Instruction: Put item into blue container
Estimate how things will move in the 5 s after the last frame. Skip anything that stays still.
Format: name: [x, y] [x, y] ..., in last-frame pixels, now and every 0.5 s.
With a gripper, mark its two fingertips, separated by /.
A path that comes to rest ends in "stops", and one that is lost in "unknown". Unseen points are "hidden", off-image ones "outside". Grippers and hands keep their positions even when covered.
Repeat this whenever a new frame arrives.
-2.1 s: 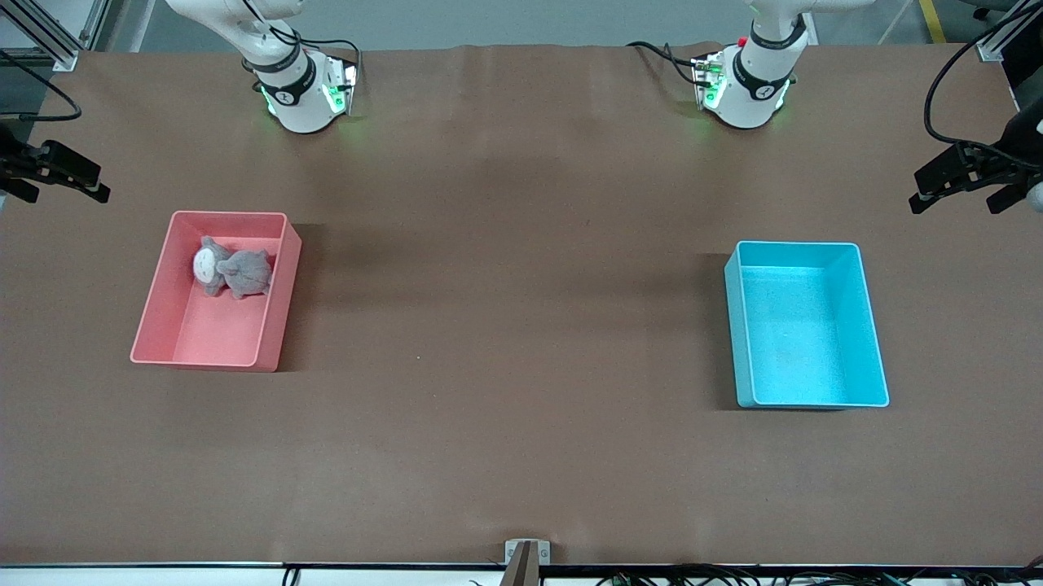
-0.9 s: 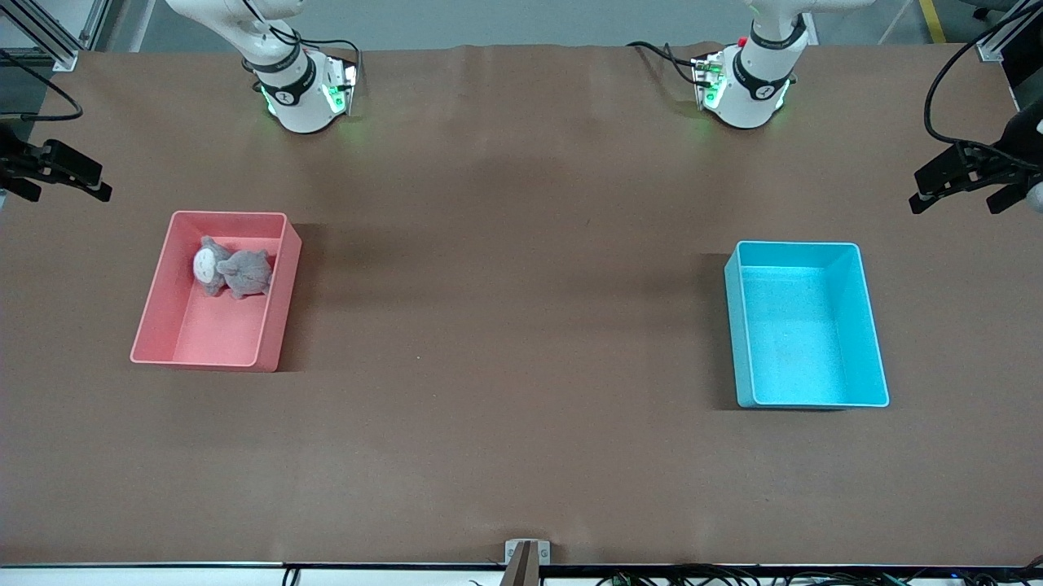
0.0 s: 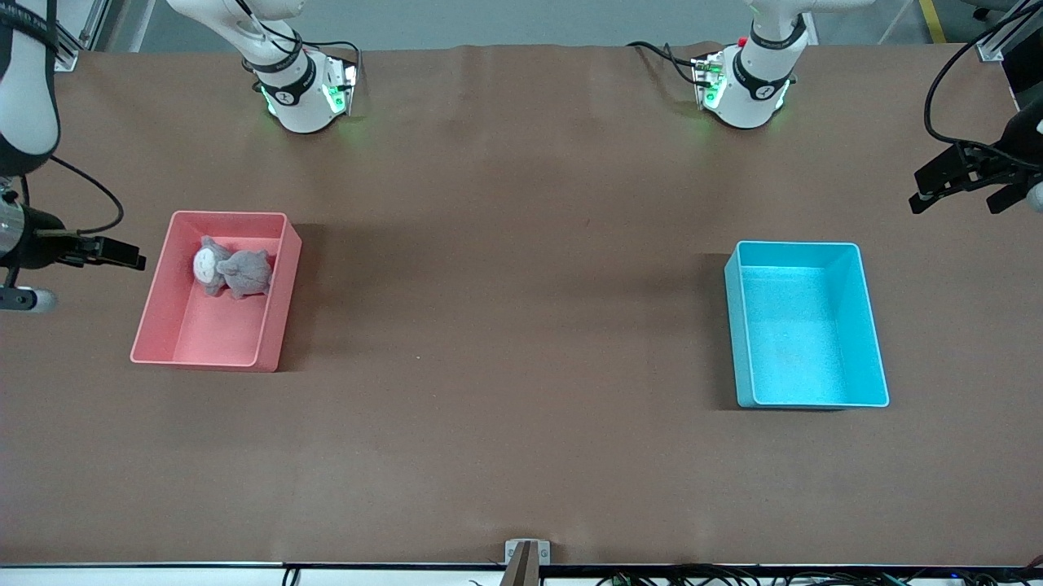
robot's right gripper: [84, 259]/[140, 262] [120, 270]/[169, 275] [165, 271]/[207, 280] [192, 265]/[231, 274] [217, 264]/[254, 274] [220, 266]/[254, 275] [223, 266]/[257, 275] [226, 265]/[258, 274] [231, 264]/[261, 273] [239, 267]/[255, 271] [243, 267]/[251, 269]

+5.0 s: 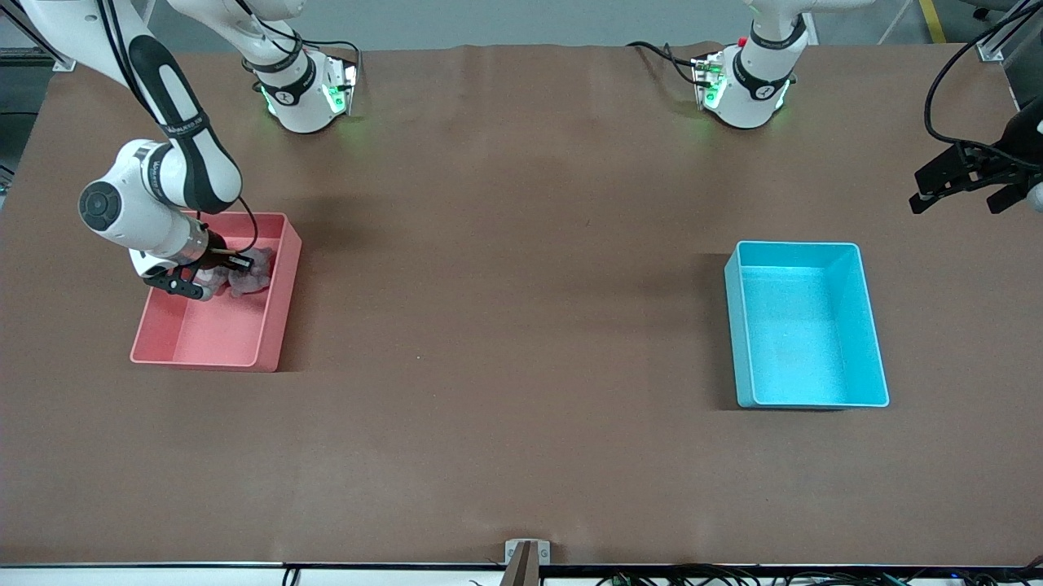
gray plush toy: [246, 270] [229, 269] [220, 267] [342, 274] [451, 285] [497, 306] [499, 314] stops
robot's left gripper: [915, 208]/[987, 208] [917, 208]/[988, 208] [891, 216]/[960, 216] [828, 237]/[891, 237] [778, 261]/[838, 258] [748, 279]/[804, 275] [714, 290]/[769, 286] [664, 285]/[717, 281] [593, 289]/[642, 282] [519, 303]/[562, 289] [488, 319]/[526, 303]
robot's right gripper: [243, 267]/[251, 269] [223, 265]/[232, 267] [201, 262]/[211, 266] [340, 270]/[349, 276] [451, 275]/[458, 282] [498, 299]/[504, 306] [484, 296]/[507, 324] [402, 293]/[441, 322] [253, 290]/[300, 310] [173, 273]/[218, 285] [177, 263]/[218, 270]

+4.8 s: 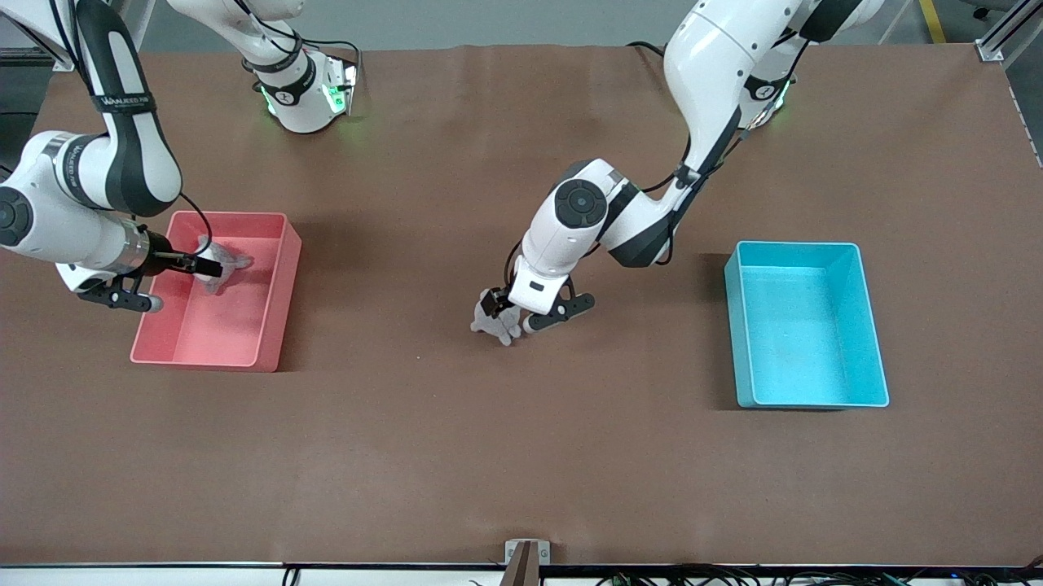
gray plush toy: [499, 314] [499, 314] [499, 314] [505, 323] [512, 333] [589, 330] [680, 316] [736, 315] [777, 320] [805, 325] [804, 327]
gray and white plush toy: [214, 265] [214, 265] [214, 265] [216, 265] [218, 265] [218, 265] [216, 263] [258, 268] [322, 277] [394, 289] [485, 307]
robot's left gripper: [494, 314]/[533, 299] [482, 318]/[519, 301] [481, 315]/[517, 298] [484, 309]/[505, 299] [488, 319]/[498, 315] [575, 327]/[585, 323] [677, 309]/[687, 306] [758, 304]/[769, 303] [804, 311]/[816, 311] [805, 312]/[818, 312] [795, 317]/[809, 317]
robot's right gripper: [175, 263]/[217, 272] [181, 261]/[221, 267] [187, 259]/[223, 265] [191, 261]/[226, 266] [200, 261]/[229, 266] [208, 263]/[223, 266] [211, 263]/[220, 265] [175, 262]/[185, 264] [261, 270]/[271, 274] [402, 286]/[410, 293] [499, 305]/[505, 312]

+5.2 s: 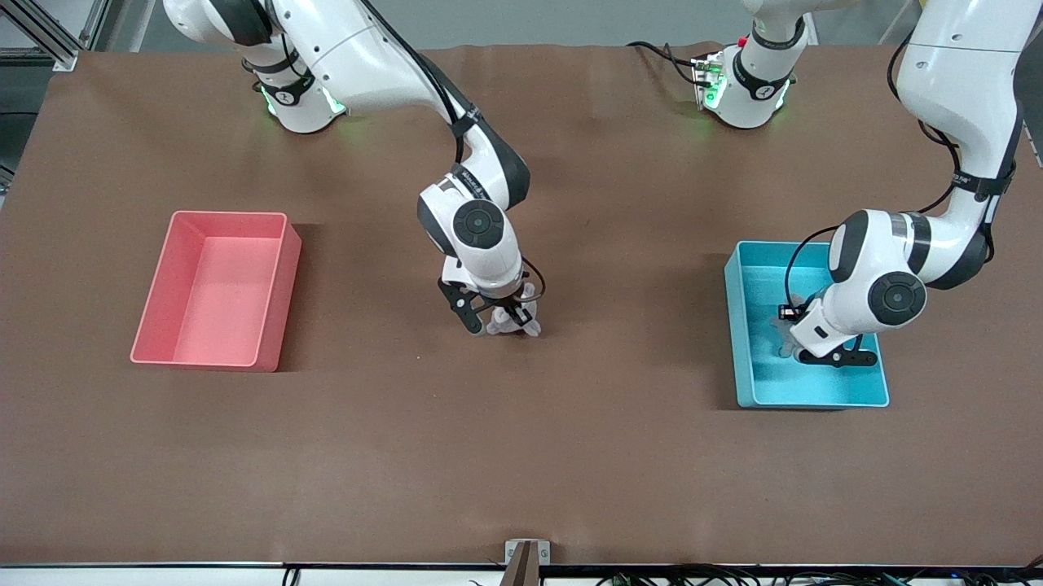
gray and white plush toy: [513, 313] [521, 320] [521, 321] [521, 321] [521, 321] [521, 321] [521, 321] [521, 323] [521, 325] [549, 323] [609, 319]
robot's left gripper: [793, 317]/[808, 317] [785, 322]/[832, 323] [765, 299]/[818, 301] [655, 278]/[707, 272] [538, 286]/[582, 274] [504, 304]/[546, 296] [504, 316]/[545, 308] [501, 323]/[541, 315] [502, 324]/[537, 318] [514, 337]/[527, 334] [569, 338]/[583, 333]
robot's right gripper: [509, 308]/[515, 315] [512, 304]/[528, 326] [436, 318]/[474, 345] [280, 325]/[330, 337] [150, 316]/[206, 320] [73, 306]/[128, 308] [75, 308]/[133, 309] [79, 297]/[138, 296] [76, 279]/[136, 277] [62, 245]/[124, 245] [42, 211]/[106, 212]

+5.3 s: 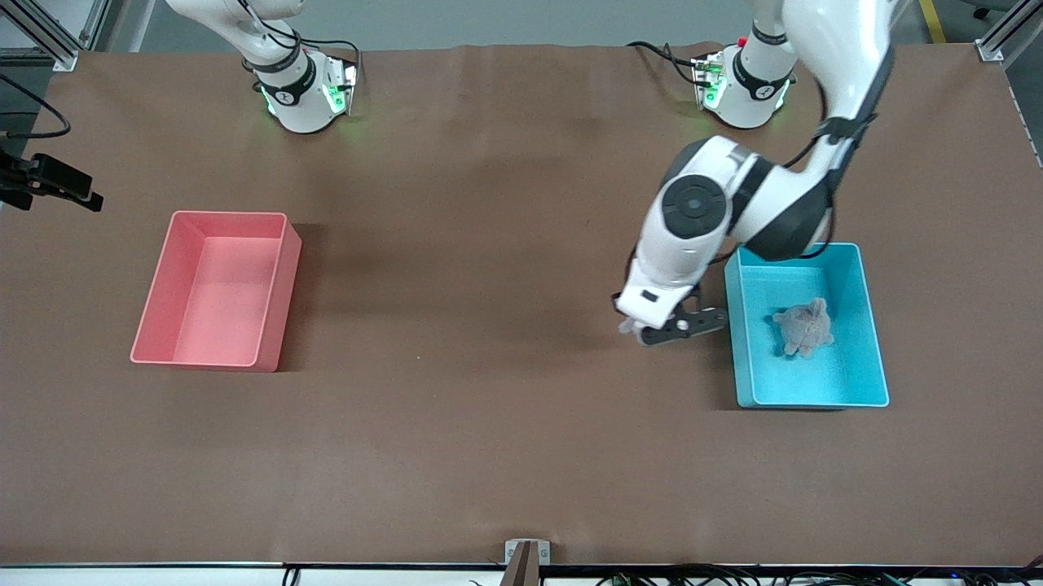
gray and white plush toy: [645, 316] [693, 314] [740, 312] [777, 311] [775, 314] stops
robot's left gripper: [638, 314]/[653, 310] [761, 303]/[777, 302] [788, 301]/[803, 302] [770, 306]/[786, 308] [764, 309]/[803, 313] [804, 294]/[854, 299] [863, 264]/[921, 267] [921, 246]/[989, 247] [943, 240]/[1015, 239] [938, 232]/[1010, 231] [934, 221]/[1005, 220]

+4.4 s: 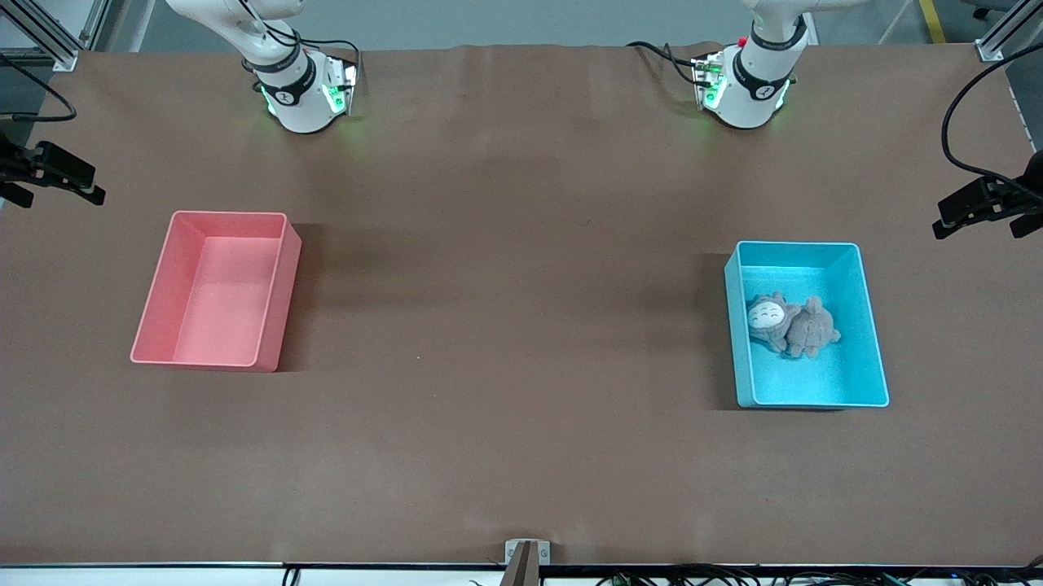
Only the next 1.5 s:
robot's left gripper: [939, 234]/[1010, 232] [936, 223]/[1007, 222] [936, 209]/[1006, 208] [940, 217]/[1011, 216]

